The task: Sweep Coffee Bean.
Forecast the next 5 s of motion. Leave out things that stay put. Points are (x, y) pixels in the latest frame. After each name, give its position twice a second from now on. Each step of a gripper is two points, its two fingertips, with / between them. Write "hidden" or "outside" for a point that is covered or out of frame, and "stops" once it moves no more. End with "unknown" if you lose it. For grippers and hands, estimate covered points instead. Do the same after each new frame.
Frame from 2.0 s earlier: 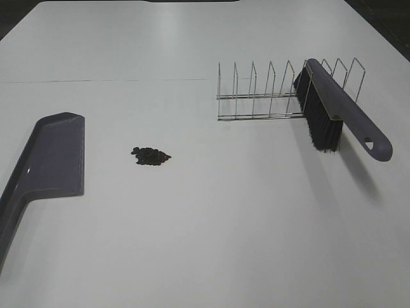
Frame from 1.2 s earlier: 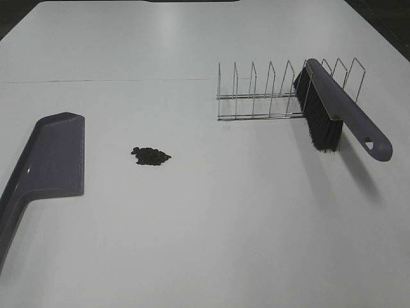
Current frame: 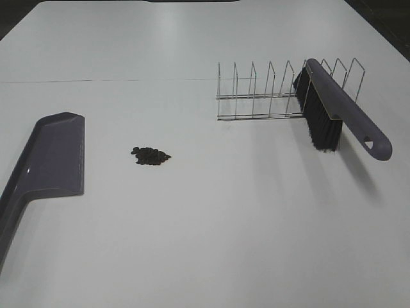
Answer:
left gripper: outside outside outside outside (19, 219)/(0, 216) (31, 225)/(0, 222) (31, 226)/(0, 223) (19, 222)/(0, 219) (15, 223)/(0, 219) stops
right gripper: outside outside outside outside outside outside outside outside outside (383, 81)/(399, 81) (349, 91)/(375, 91)

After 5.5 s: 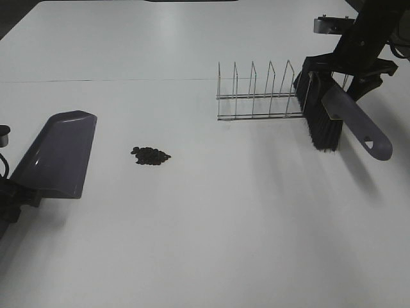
purple-gray dustpan: (45, 173) (42, 177) (38, 180) (37, 184) (56, 184) (75, 184) (81, 184) (81, 184) (80, 184) (76, 184) (73, 185)
hand brush with black bristles: (336, 110) (343, 109) (351, 109) (353, 109) (288, 132) (222, 155) (176, 157) (140, 150) (161, 142) (231, 134) (302, 125)
pile of dark coffee beans: (151, 156) (151, 156) (151, 156) (151, 156) (151, 156) (151, 156) (128, 160) (94, 165) (76, 168) (73, 169) (69, 170)
left gripper: (13, 223)/(0, 219) (9, 227)/(0, 222) (4, 231)/(0, 225) (1, 234)/(0, 227) (15, 230)/(5, 221) (29, 225)/(10, 215) (33, 225)/(12, 213) (33, 225)/(12, 214) (35, 227)/(13, 217) (39, 229)/(16, 222) (43, 231)/(18, 227)
right gripper: (317, 101)/(353, 101) (327, 101)/(357, 99) (337, 101)/(361, 98) (341, 103)/(361, 98) (274, 128)/(294, 121) (207, 152)/(227, 144) (162, 153)/(184, 146) (128, 141)/(153, 136) (149, 133)/(176, 128) (218, 129)/(246, 121) (287, 124)/(315, 114)

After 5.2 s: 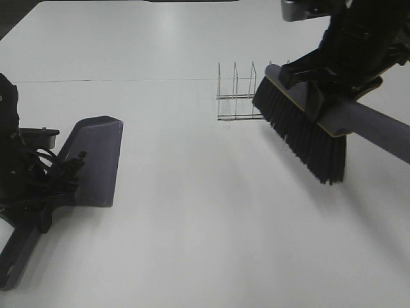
purple-gray dustpan: (72, 185) (72, 185) (70, 184) (69, 184) (69, 184) (70, 184) (70, 183) (70, 183) (71, 183) (83, 169) (93, 156)
hand brush with black bristles: (330, 122) (379, 117) (370, 129) (359, 126) (351, 119) (342, 110) (337, 107) (334, 108) (342, 113) stops
pile of dark coffee beans: (68, 170) (68, 170) (64, 169) (63, 169) (63, 169) (64, 169) (64, 169) (65, 169) (66, 169) (79, 158) (89, 149)
left gripper: (45, 232)/(19, 228) (48, 232)/(21, 228) (50, 232)/(23, 230) (50, 232)/(23, 230) (50, 232)/(23, 230) (51, 232)/(24, 230) (52, 232)/(25, 230) (52, 232)/(26, 230) (53, 232)/(26, 230) (65, 215)/(39, 212) (79, 200)/(50, 197)
right gripper: (315, 122)/(343, 112) (372, 115)/(397, 107) (361, 126)/(385, 117) (351, 122)/(374, 114) (341, 115)/(362, 108) (331, 104)/(350, 98) (325, 100)/(345, 95) (322, 101)/(343, 96) (317, 95)/(356, 94) (336, 74)/(381, 73) (362, 71)/(404, 69)

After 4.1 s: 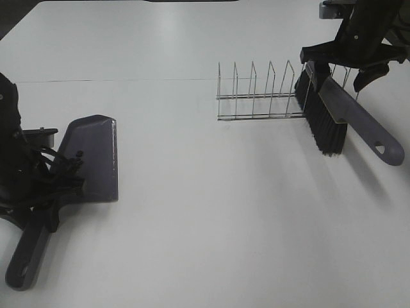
purple-gray dustpan: (72, 183) (85, 167) (94, 156) stops
pile of dark coffee beans: (67, 169) (81, 157) (90, 149) stops
left gripper: (53, 232)/(26, 230) (66, 213)/(41, 210) (81, 199)/(49, 197) (89, 191)/(42, 191) (78, 165)/(24, 165) (64, 132)/(4, 133) outside outside outside outside outside
right gripper: (317, 92)/(357, 92) (338, 71)/(384, 70) (368, 77)/(405, 76) (391, 102)/(409, 100) outside outside outside outside outside outside outside

